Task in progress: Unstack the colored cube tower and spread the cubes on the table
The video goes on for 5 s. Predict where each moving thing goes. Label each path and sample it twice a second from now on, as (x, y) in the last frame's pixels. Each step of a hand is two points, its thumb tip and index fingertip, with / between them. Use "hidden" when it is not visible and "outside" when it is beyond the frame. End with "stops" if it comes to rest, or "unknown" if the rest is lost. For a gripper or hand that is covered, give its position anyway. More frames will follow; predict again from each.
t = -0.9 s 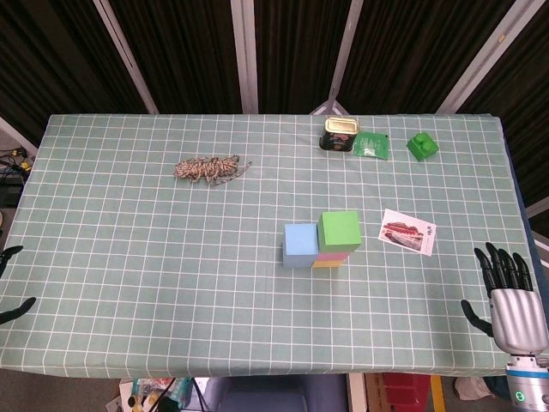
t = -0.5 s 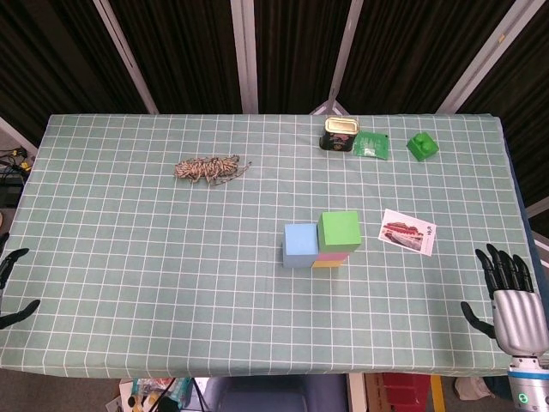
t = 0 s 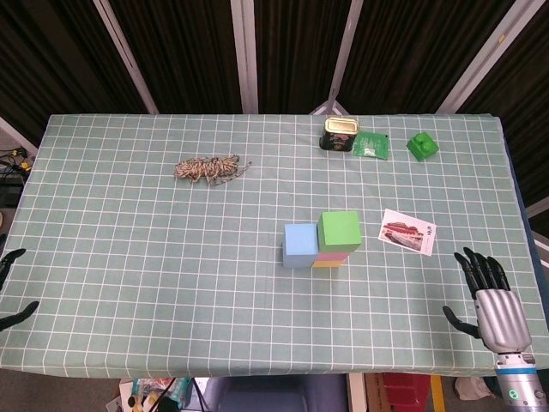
green cube: (339, 232) (339, 232) (339, 232) (339, 232) (339, 232) (340, 231) (352, 220) (382, 193) (324, 209) (330, 194) (330, 194)
pink cube: (333, 242) (333, 242) (333, 242) (333, 242) (333, 242) (334, 241) (349, 229) (388, 201) (362, 209) (377, 216) (377, 216)
yellow cube: (328, 251) (328, 251) (328, 251) (328, 251) (328, 251) (329, 249) (347, 236) (395, 206) (401, 197) (419, 198) (440, 209)
left robot hand: (38, 303)/(25, 250) (38, 303)/(24, 250) (34, 302)/(18, 249) (30, 301)/(13, 248) (28, 300)/(8, 247) stops
right robot hand: (444, 307)/(456, 253) (407, 302)/(420, 243) (369, 289)/(382, 234) (341, 276)/(357, 228) (330, 268)/(351, 228) (326, 263)/(347, 228) (343, 250)/(361, 218) (386, 220)/(407, 185) (401, 215)/(414, 175) (416, 215)/(432, 181) (432, 225)/(453, 193)

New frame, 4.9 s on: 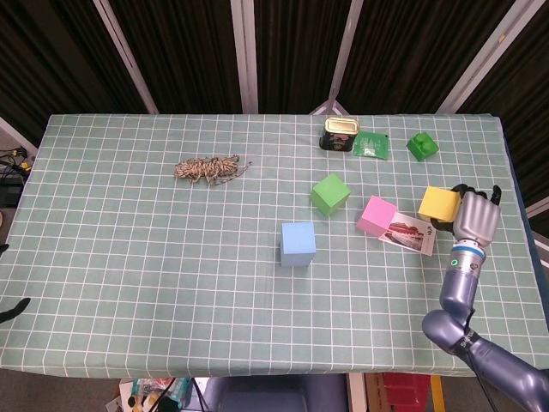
yellow cube: (439, 204) (442, 236) (438, 252) stops
blue cube: (298, 241) (298, 241) (298, 241) (298, 241) (298, 241) (299, 242) (303, 241) (343, 240) (372, 263) (367, 278) (367, 278)
left robot hand: (29, 299)/(9, 245) (27, 298)/(7, 245) (29, 298)/(9, 245) (27, 298)/(5, 245) (22, 297)/(1, 245) (18, 297)/(0, 245) (15, 295)/(0, 245) (16, 296)/(0, 245) (16, 297)/(0, 246) (9, 298)/(0, 246) (8, 295)/(0, 245)
right robot hand: (431, 221)/(453, 189) (437, 251)/(454, 220) (431, 270)/(449, 225) (395, 268)/(408, 211) (343, 267)/(346, 208) (299, 268)/(296, 214) (292, 260)/(290, 221) (332, 258)/(335, 219) (366, 282)/(365, 236) (379, 297)/(376, 235) (428, 274)/(448, 208)

